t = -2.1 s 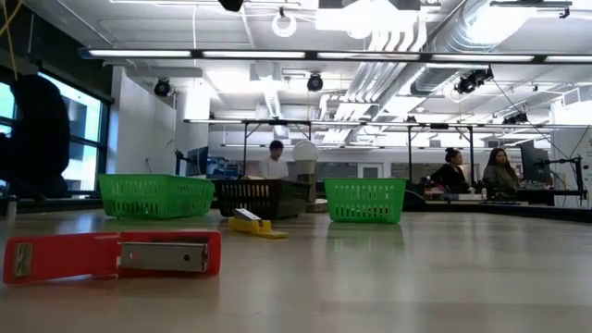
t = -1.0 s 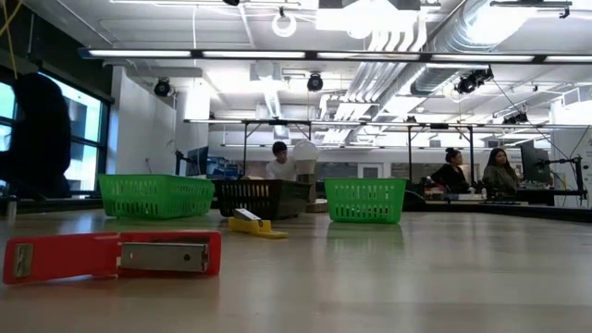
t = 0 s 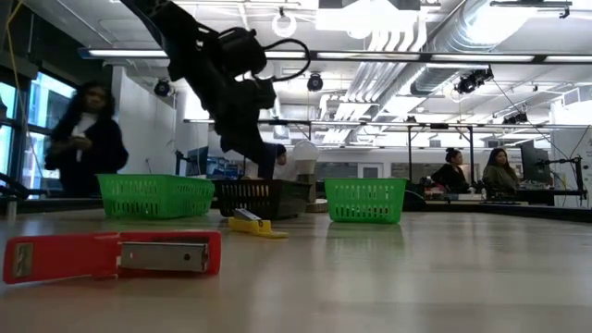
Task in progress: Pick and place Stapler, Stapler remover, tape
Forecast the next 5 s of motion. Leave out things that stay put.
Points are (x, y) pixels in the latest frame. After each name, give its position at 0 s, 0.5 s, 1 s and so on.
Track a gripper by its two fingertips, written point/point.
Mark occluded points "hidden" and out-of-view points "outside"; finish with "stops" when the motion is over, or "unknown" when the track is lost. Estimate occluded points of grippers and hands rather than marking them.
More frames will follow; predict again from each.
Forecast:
blue tape roll: (266, 163) (287, 184) (287, 184) (287, 184) (287, 184) (287, 184) hidden (287, 184) stops
small yellow stapler: (254, 225) (254, 225) (254, 225) (254, 225) (254, 225) (258, 225) (268, 224) (298, 182) (341, 132) (360, 135) (362, 165)
robot's left gripper: (264, 157)/(264, 155) (263, 160)/(266, 154) (236, 98)/(222, 78) (146, 39)/(113, 14) outside outside outside outside outside outside outside
robot's right gripper: outside outside outside (283, 5)/(283, 42) (208, 116)/(225, 133) (232, 212)/(250, 210) (258, 233)/(269, 227) (296, 222)/(297, 220) (341, 105)/(343, 104) (370, 172)/(373, 169) (348, 168)/(358, 162)

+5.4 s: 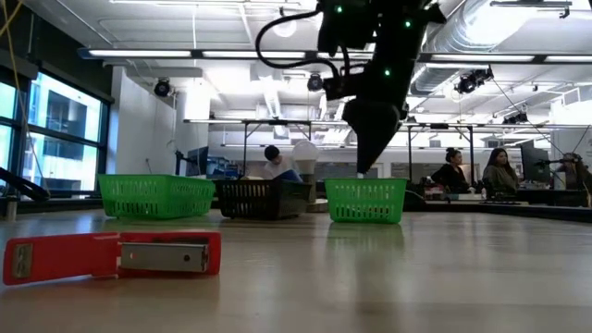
small yellow stapler: (364, 189) (364, 196) (364, 204) (364, 212) stops
red stapler: (113, 255) (113, 255) (113, 255) (113, 255) (113, 255) (88, 257) (244, 104) (337, 92) (366, 173) (366, 205) (366, 205)
robot's left gripper: outside outside outside outside outside outside outside outside (70, 51)/(23, 38) (76, 48)/(28, 30) outside
robot's right gripper: (361, 174)/(368, 166) (317, 105)/(313, 124) (254, 40)/(242, 76) (190, 184)/(186, 190) (153, 278)/(156, 271) (132, 272)/(134, 270) (285, 84)/(284, 83) (355, 63)/(356, 62) (372, 184)/(373, 183) (347, 169)/(354, 169) (329, 71)/(328, 79)

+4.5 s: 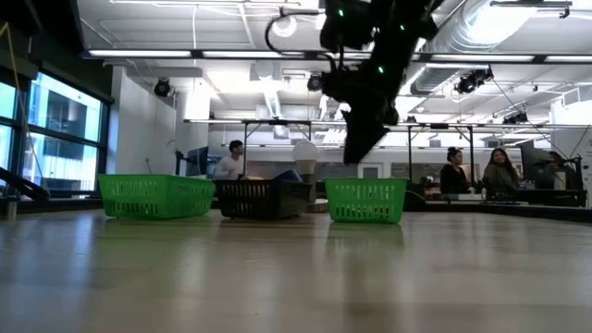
red tape roll: hidden hidden hidden hidden hidden (146, 90) (281, 48) (274, 104) (267, 161) (265, 171) (258, 175)
robot's left gripper: (76, 48)/(28, 30) outside outside outside outside (199, 64)/(196, 65) (304, 45)/(304, 44) (286, 117)/(286, 116) (265, 158)/(266, 158) (264, 162)/(268, 154) (258, 71)/(257, 61)
robot's right gripper: (347, 169)/(354, 169) (329, 71)/(328, 79) (335, 68)/(332, 74) (337, 49)/(333, 61) outside outside outside outside outside outside outside

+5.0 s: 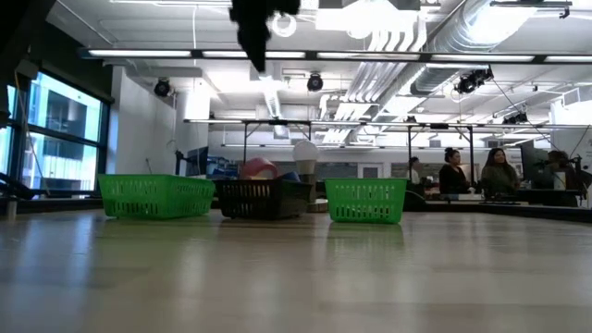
robot's left gripper: (258, 71)/(257, 61) outside outside (119, 1)/(119, 1) (84, 34)/(84, 34) (48, 54)/(48, 54) (43, 58)/(43, 58) (44, 57)/(44, 57) (74, 70)/(74, 70) (107, 83)/(107, 83) (119, 87)/(119, 87)
robot's right gripper: outside outside outside outside (589, 51)/(589, 51) (560, 67)/(560, 67) (492, 84)/(492, 84) (494, 56)/(494, 56) (477, 72)/(477, 72) (467, 77)/(467, 77) (467, 74)/(467, 74)

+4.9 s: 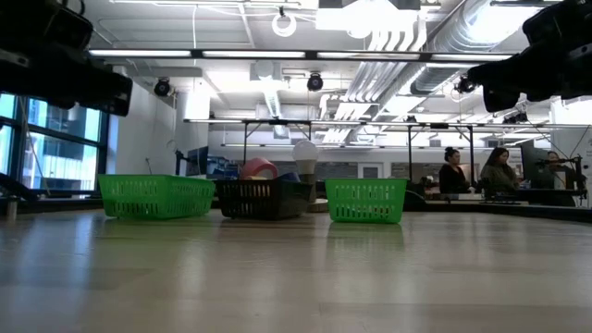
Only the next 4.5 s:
robot's left gripper: (122, 88)/(122, 88) (102, 44)/(102, 44) (62, 29)/(62, 29) (74, 34)/(74, 34) stops

